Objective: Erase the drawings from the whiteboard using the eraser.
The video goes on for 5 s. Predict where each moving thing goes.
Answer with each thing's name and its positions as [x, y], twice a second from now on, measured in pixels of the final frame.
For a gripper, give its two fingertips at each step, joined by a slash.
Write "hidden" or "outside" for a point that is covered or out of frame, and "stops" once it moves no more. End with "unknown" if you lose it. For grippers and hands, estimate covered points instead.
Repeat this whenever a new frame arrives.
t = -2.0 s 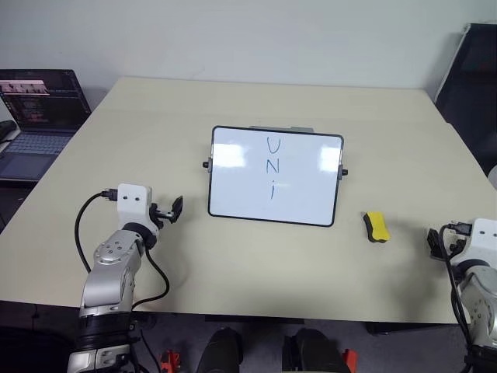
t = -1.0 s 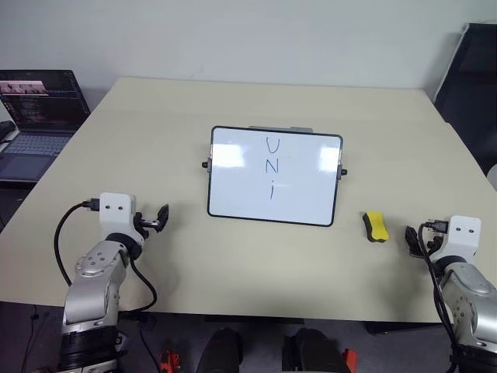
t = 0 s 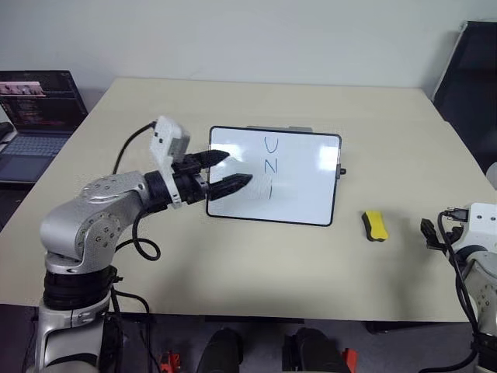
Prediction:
yellow and black eraser: [376, 227] [377, 227] [378, 226] [377, 226] [376, 225] [376, 225] [376, 225] [377, 225] [377, 223] [385, 186] [356, 152]
left gripper: [230, 154]/[253, 176] [242, 175]/[256, 204] [253, 196]/[258, 231] [253, 196]/[258, 230] [251, 195]/[258, 229] [252, 195]/[258, 229] [250, 194]/[256, 228] [248, 194]/[255, 228] [246, 192]/[254, 225] [242, 177]/[262, 206] [217, 192]/[246, 210]
right gripper: [422, 219]/[461, 214] [401, 208]/[440, 195] [381, 197]/[419, 176] [365, 207]/[402, 189] [357, 219]/[393, 204] [362, 219]/[397, 206] [357, 214]/[393, 204] [364, 217]/[384, 211] [365, 214]/[384, 209] [372, 178]/[391, 174] [344, 150]/[361, 141]

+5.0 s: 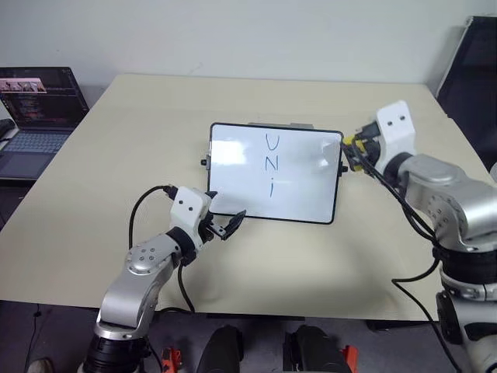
yellow and black eraser: [356, 152] [323, 138] [302, 141] [290, 140] [276, 144] [271, 146] [271, 145] [279, 146] [290, 148] [277, 147] [263, 145]
small black-framed whiteboard: [275, 173] [275, 173] [274, 173] [273, 173] [273, 173] [273, 172] [275, 172] [276, 173] [274, 174] [265, 173] [263, 173]
left gripper: [217, 192]/[246, 210] [217, 188]/[247, 207] [215, 186]/[245, 204] [214, 185]/[244, 203] [210, 183]/[241, 201] [208, 181]/[240, 199] [209, 179]/[241, 196] stops
right gripper: [344, 150]/[361, 141] [311, 138]/[326, 127] [291, 144]/[305, 132] [280, 144]/[294, 131] [265, 148]/[279, 135] [262, 150]/[275, 136] [262, 149]/[274, 136] [271, 151]/[283, 137] [282, 153]/[294, 139] [267, 151]/[280, 137] [253, 148]/[266, 135]

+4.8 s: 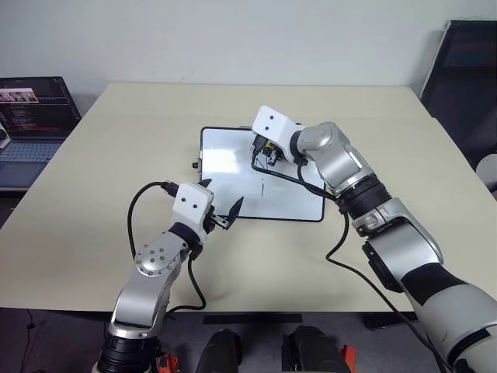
yellow and black eraser: [269, 146] [255, 142] [266, 140] [282, 140] [293, 145] [292, 145] [273, 139] [273, 138] [289, 140] [308, 147] [289, 142]
small black-framed whiteboard: [263, 173] [263, 173] [275, 171] [279, 172] [280, 174] [278, 174] [274, 173] [277, 172] stops
right gripper: [259, 150]/[272, 137] [246, 146]/[258, 133] [257, 143]/[269, 130] [273, 144]/[285, 131] [284, 149]/[297, 135] [282, 148]/[295, 135] [262, 142]/[276, 129] [262, 141]/[275, 128] [280, 144]/[292, 131] [299, 151]/[311, 138] [279, 146]/[292, 133]

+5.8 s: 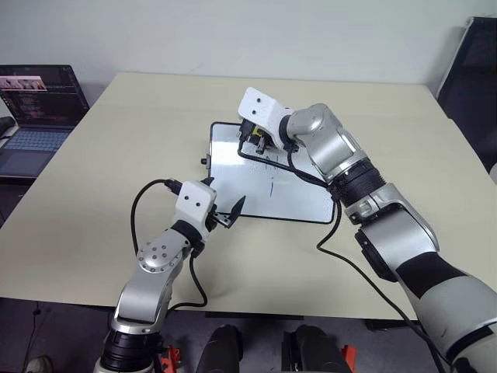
yellow and black eraser: [258, 134] [264, 137] [288, 141] [292, 139] [291, 136] [268, 133] [257, 138] [265, 138] [282, 131] [295, 136] [317, 147]
right gripper: [248, 138]/[260, 125] [254, 141]/[266, 127] [279, 145]/[291, 131] [283, 143]/[295, 129] [281, 139]/[294, 126] [258, 136]/[270, 123] [247, 142]/[259, 129] [255, 142]/[268, 129] [273, 135]/[285, 121] [286, 140]/[298, 127] [307, 151]/[319, 138]

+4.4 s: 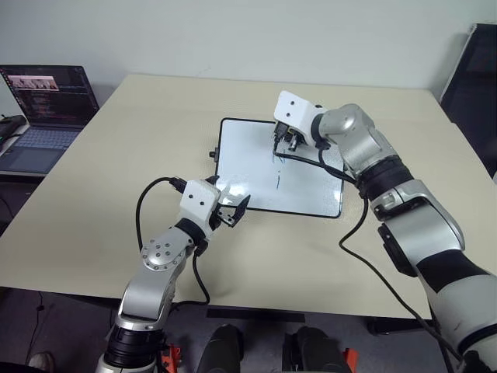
yellow and black eraser: [291, 134] [313, 145] [308, 149] [309, 147] [323, 155] [322, 160] [304, 139] [271, 144] [273, 152] [270, 171] [271, 166]
right gripper: [282, 138]/[294, 125] [303, 149]/[315, 135] [295, 152]/[310, 138] [295, 146]/[311, 134] [308, 152]/[325, 141] [308, 152]/[326, 145] [294, 141]/[308, 128] [260, 147]/[274, 134] [264, 155]/[276, 142] [261, 175]/[273, 162] [261, 170]/[274, 157]

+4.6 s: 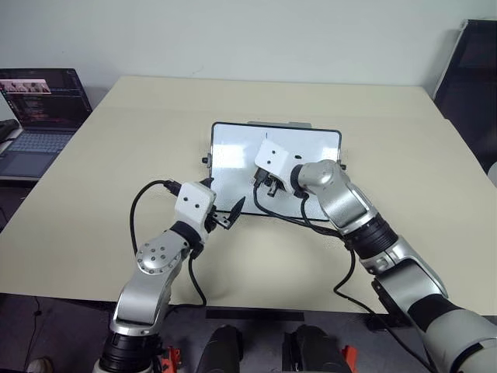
yellow and black eraser: [271, 174] [271, 165] [270, 155] [269, 159] [270, 170] [270, 151] [270, 149] [271, 165] [278, 160] [302, 169] [322, 179]
right gripper: [262, 178]/[274, 165] [261, 168]/[274, 155] [261, 159]/[273, 146] [259, 162]/[272, 149] [260, 174]/[273, 161] [260, 155]/[273, 142] [260, 153]/[273, 140] [262, 169]/[275, 156] [267, 162]/[280, 149] [289, 166]/[305, 156] [308, 173]/[325, 165]

